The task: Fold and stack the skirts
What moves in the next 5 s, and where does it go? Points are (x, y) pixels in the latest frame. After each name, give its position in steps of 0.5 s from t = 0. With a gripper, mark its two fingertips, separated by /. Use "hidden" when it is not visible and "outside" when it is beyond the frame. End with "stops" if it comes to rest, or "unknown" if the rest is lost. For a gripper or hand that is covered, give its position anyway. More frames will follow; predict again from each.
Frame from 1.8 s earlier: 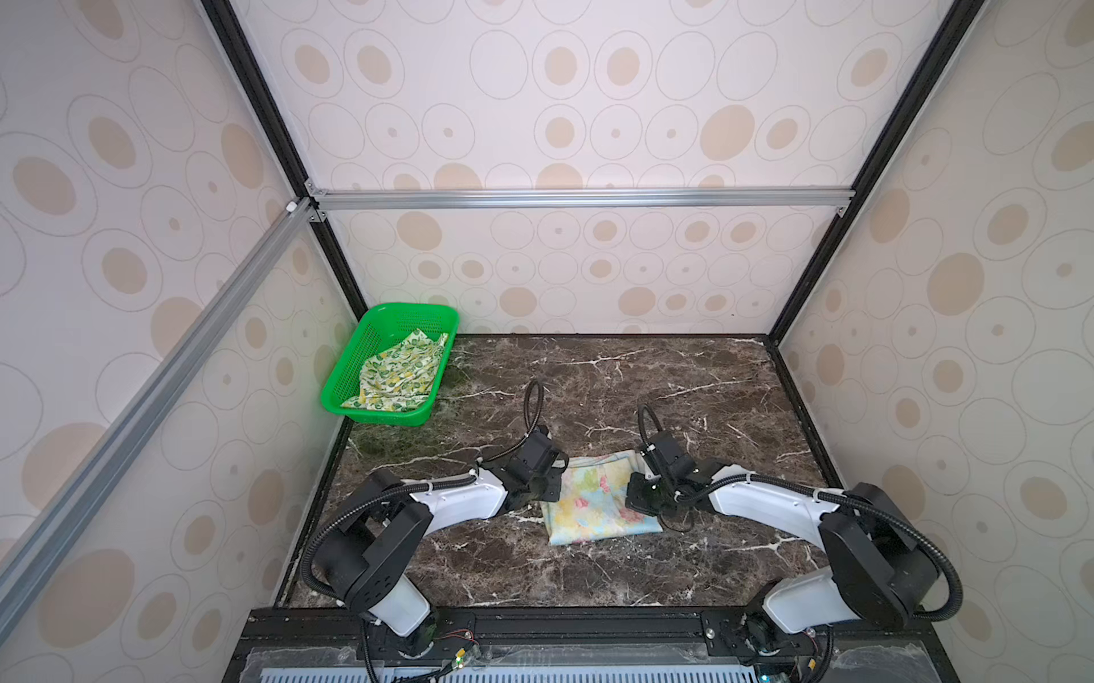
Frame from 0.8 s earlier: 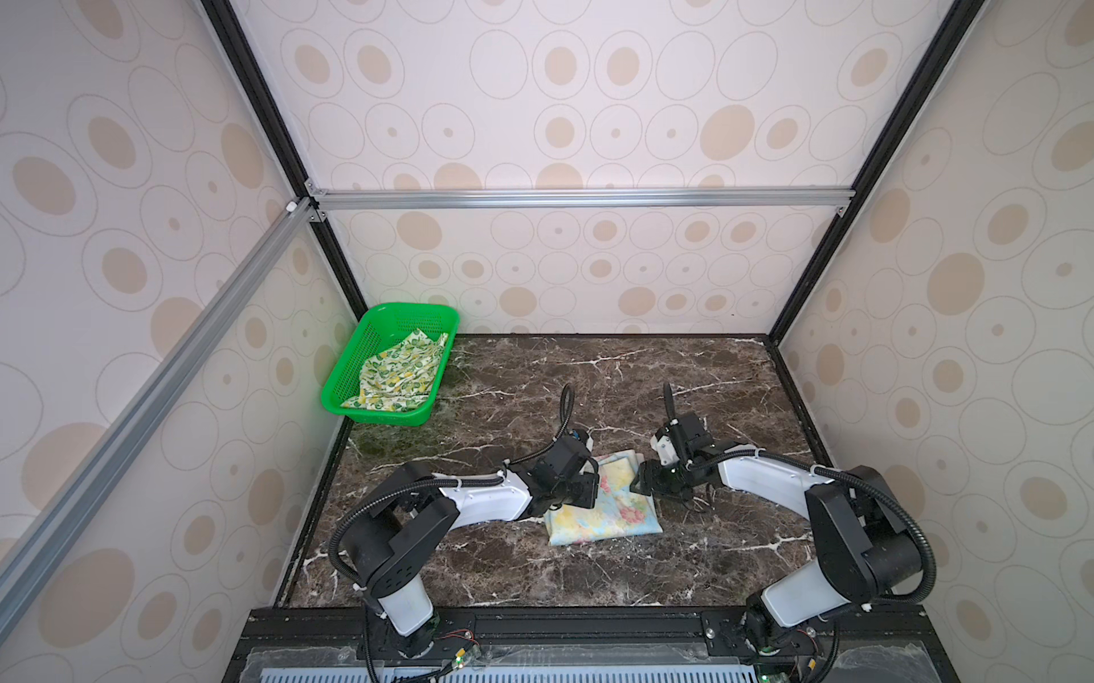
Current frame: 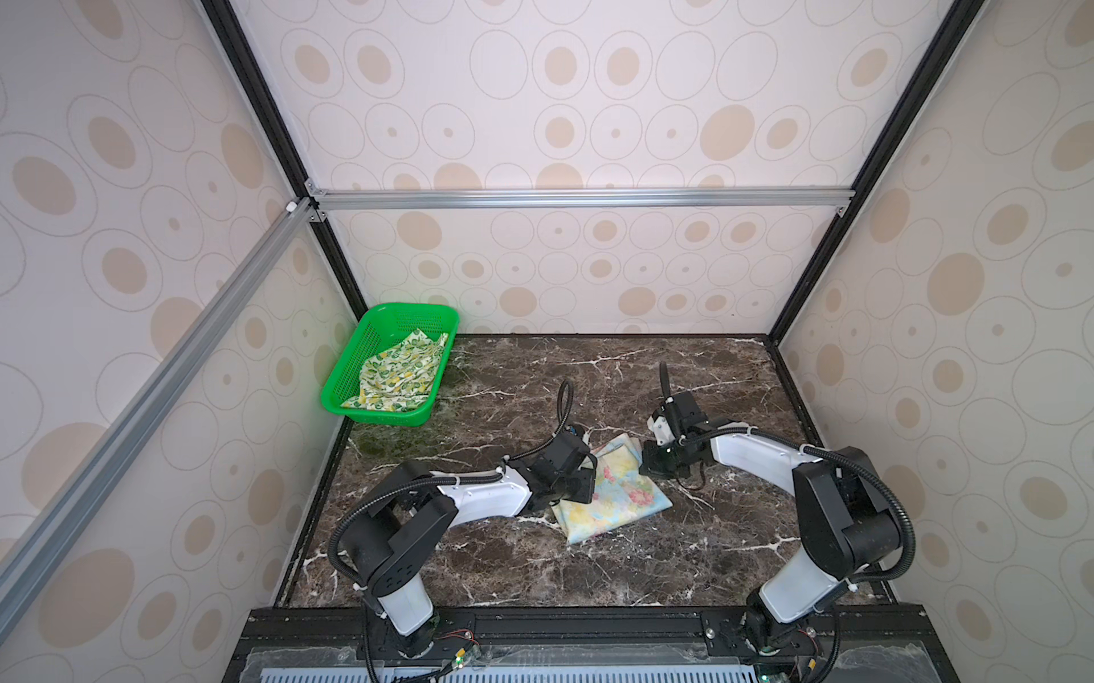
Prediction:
pastel floral skirt: (609, 490) (652, 439) (686, 408) (700, 398) stops
lemon print skirt: (397, 376) (397, 376) (397, 376) (397, 376) (397, 376) (399, 376) (403, 376) (407, 351) (435, 314) (516, 354) (593, 479)
robot's left gripper: (587, 481)/(588, 482) (571, 458)/(572, 458) (561, 452)/(562, 452) (551, 443)/(552, 443) (431, 361)/(462, 352) (396, 377)/(430, 373) (397, 378)/(427, 377) (412, 367)/(413, 367) (401, 239)/(401, 239) (482, 275)/(483, 275) (527, 433)/(550, 424)
robot's right gripper: (642, 472)/(642, 472) (686, 426)/(686, 427) (721, 393)/(721, 393) (734, 395)/(735, 396) (732, 383)/(753, 394) (695, 379)/(716, 389) (699, 370)/(718, 380) (691, 369)/(710, 378) (700, 359)/(719, 369) (692, 378)/(711, 387) (649, 418)/(671, 422)

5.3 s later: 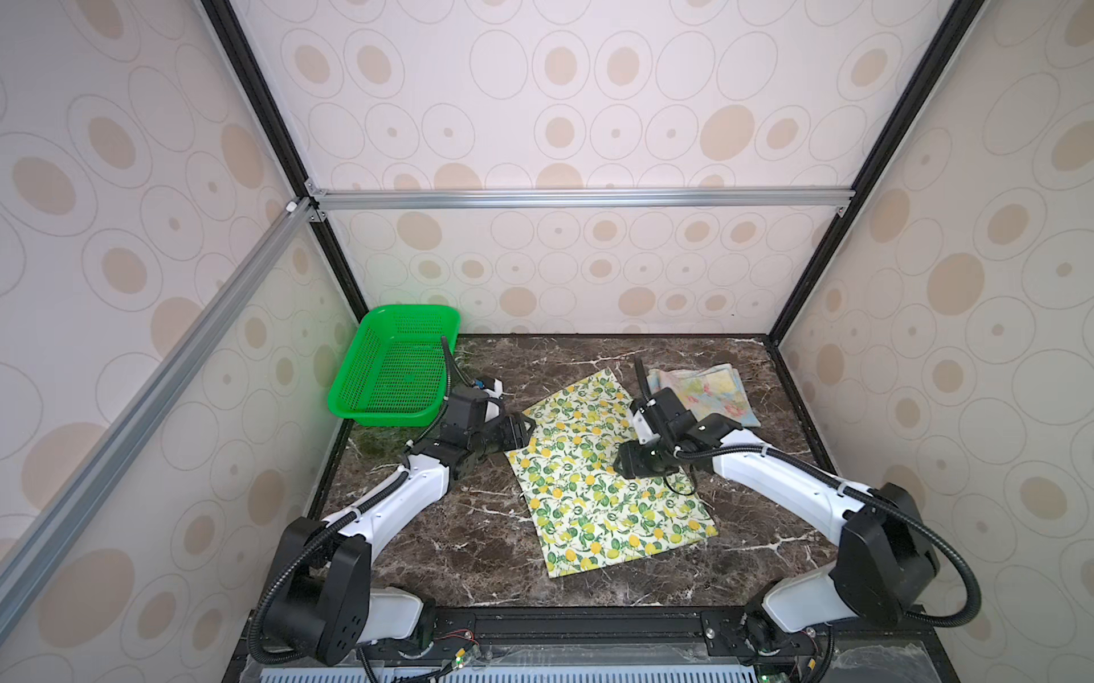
lemon print skirt: (603, 476) (603, 476) (585, 454) (565, 444) (574, 455) (565, 451) (540, 437) (554, 449) (554, 449) (550, 439) (561, 441)
robot's left gripper: (512, 430)/(534, 425) (529, 457)/(538, 454) (517, 470)/(525, 468) (505, 491)/(514, 489) (497, 474)/(503, 474) (495, 482)/(500, 481) (501, 507)/(505, 507) (511, 493)/(514, 492) (476, 489)/(478, 488) (485, 501)/(485, 500) (545, 516)/(545, 516)
robot's right gripper: (617, 467)/(638, 466) (634, 493)/(640, 493) (611, 452)/(615, 452) (600, 431)/(610, 431) (622, 478)/(635, 477) (619, 470)/(628, 470) (593, 425)/(603, 424) (612, 458)/(625, 457) (615, 495)/(629, 494) (617, 471)/(628, 471) (625, 444)/(639, 444)

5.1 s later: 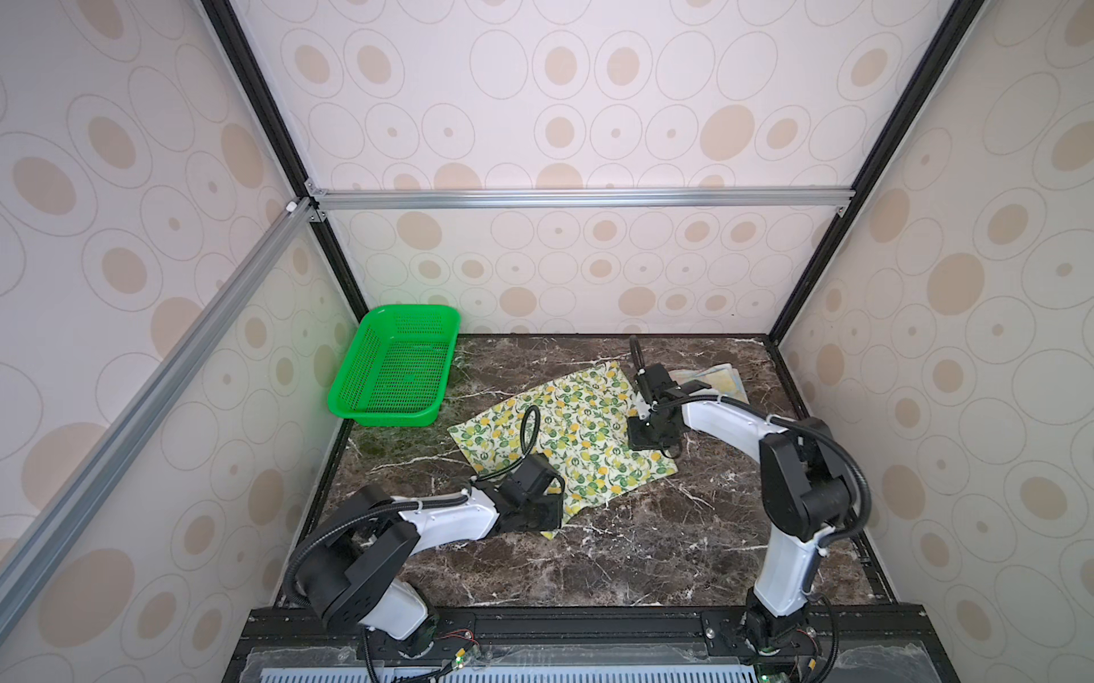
robot's left gripper: (559, 519)/(560, 519) (558, 500)/(565, 499) (459, 471)/(480, 458) (458, 447)/(474, 438) (458, 442)/(469, 436) (454, 443)/(471, 434) (459, 438)/(471, 432) (464, 437)/(465, 436) stops
robot's right gripper: (629, 446)/(644, 446) (610, 489)/(626, 483) (580, 517)/(595, 510) (566, 512)/(581, 507) (562, 509)/(577, 504) (562, 510)/(576, 504) (562, 510)/(577, 504) (562, 510)/(577, 504) (567, 528)/(583, 517) (577, 556)/(590, 539) (570, 555)/(579, 540)

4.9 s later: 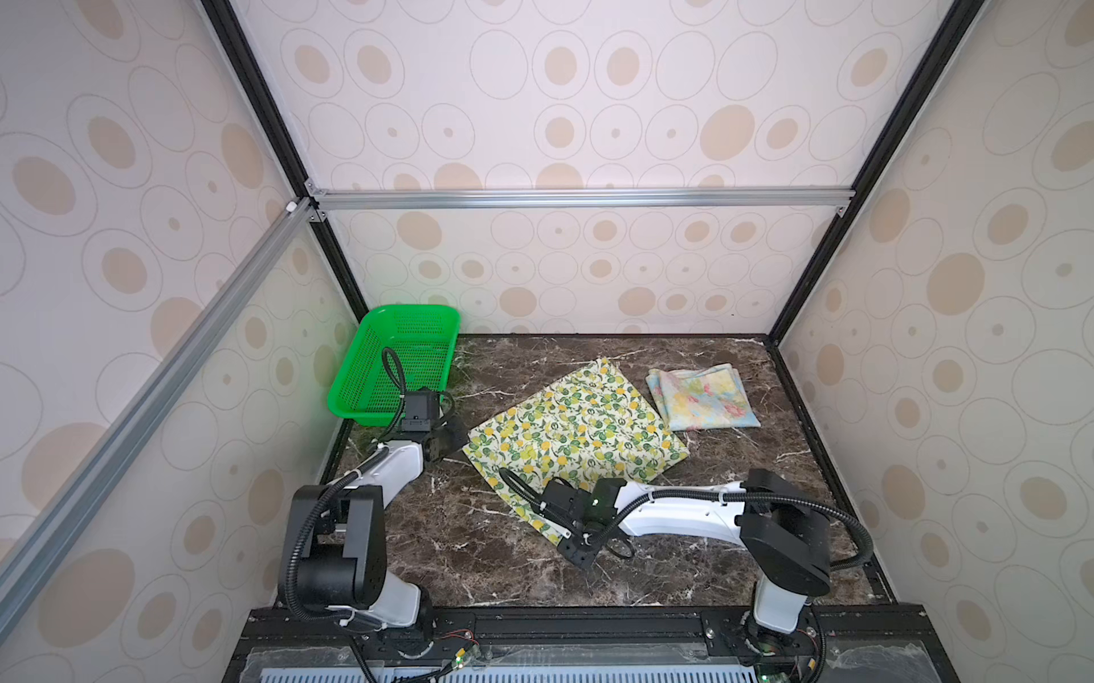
lemon print skirt: (574, 451) (574, 451) (570, 452) (552, 459) (532, 468) (521, 473) (518, 471) (521, 464) (523, 463) stops
robot's left gripper: (458, 435)/(459, 435) (459, 437)/(459, 437) (454, 437)/(454, 437) (425, 414)/(426, 414) (402, 419)/(402, 418) (402, 406)/(403, 406) (459, 375)/(460, 375) (494, 366)/(495, 366) (506, 372)/(507, 372) stops
robot's right gripper: (572, 556)/(582, 540) (567, 556)/(575, 542) (569, 551)/(570, 550) (553, 544)/(553, 543) (544, 554)/(544, 553) (537, 557)/(537, 556) (563, 517)/(564, 517) (575, 508)/(576, 507) (581, 503)/(581, 503) (583, 497)/(584, 497) (587, 495)/(588, 495)

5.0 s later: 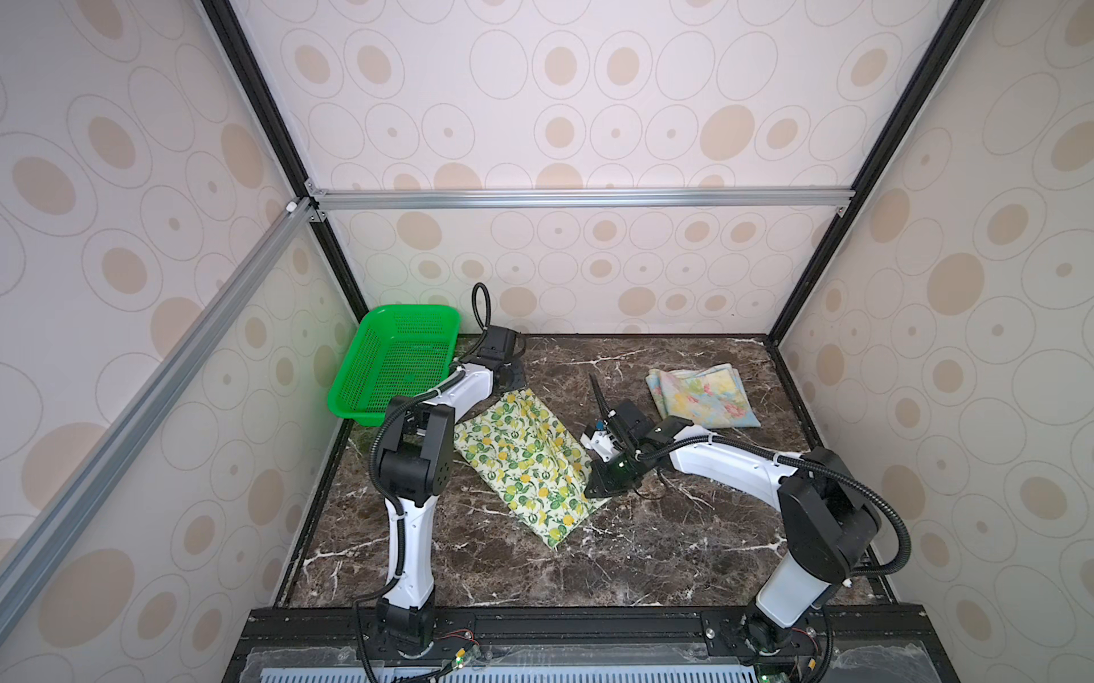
lemon print skirt: (530, 464) (533, 463) (535, 463) (539, 457) (540, 456) (540, 456) (544, 457) (554, 460) stops
robot's left gripper: (509, 379)/(510, 378) (513, 381)/(513, 381) (517, 381)/(517, 381) (525, 373)/(525, 373) (526, 376)/(539, 372) (527, 382)/(537, 379) (528, 398)/(532, 396) (523, 419)/(527, 418) (505, 431)/(511, 430) (500, 463)/(505, 461) (507, 493)/(513, 492)
robot's right gripper: (587, 495)/(588, 495) (591, 493)/(592, 493) (594, 491)/(595, 491) (598, 486)/(601, 485) (596, 485)/(608, 483) (598, 478)/(607, 476) (602, 486)/(605, 485) (622, 474)/(625, 473) (608, 477)/(611, 477) (613, 497)/(614, 497) (615, 482)/(617, 481)

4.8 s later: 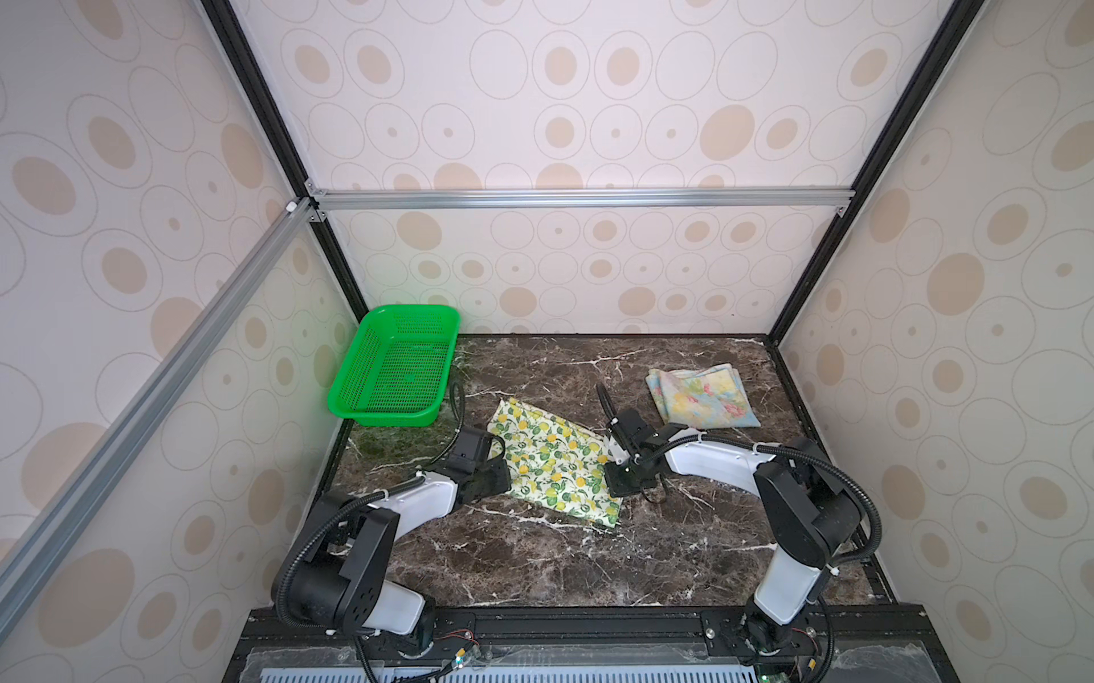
lemon print skirt: (557, 463) (554, 470) (552, 470) (552, 471) (552, 471) (552, 471) (559, 475) (565, 479) (583, 481) (605, 481) (607, 485)
robot's left gripper: (503, 480)/(508, 479) (511, 494)/(517, 492) (559, 474)/(563, 474) (577, 487)/(580, 488) (593, 473)/(595, 473) (593, 480)/(594, 480) (594, 480)/(594, 480) (593, 478)/(593, 478) (559, 464)/(559, 464) (570, 489)/(571, 489) (598, 501)/(598, 501)
robot's right gripper: (613, 491)/(614, 490) (614, 472)/(616, 472) (621, 501)/(622, 501) (619, 495)/(635, 495) (620, 481)/(639, 484) (612, 475)/(628, 479) (610, 471)/(620, 474) (617, 473)/(618, 473) (642, 455)/(643, 455) (660, 449)/(661, 449) (647, 455)/(648, 454)

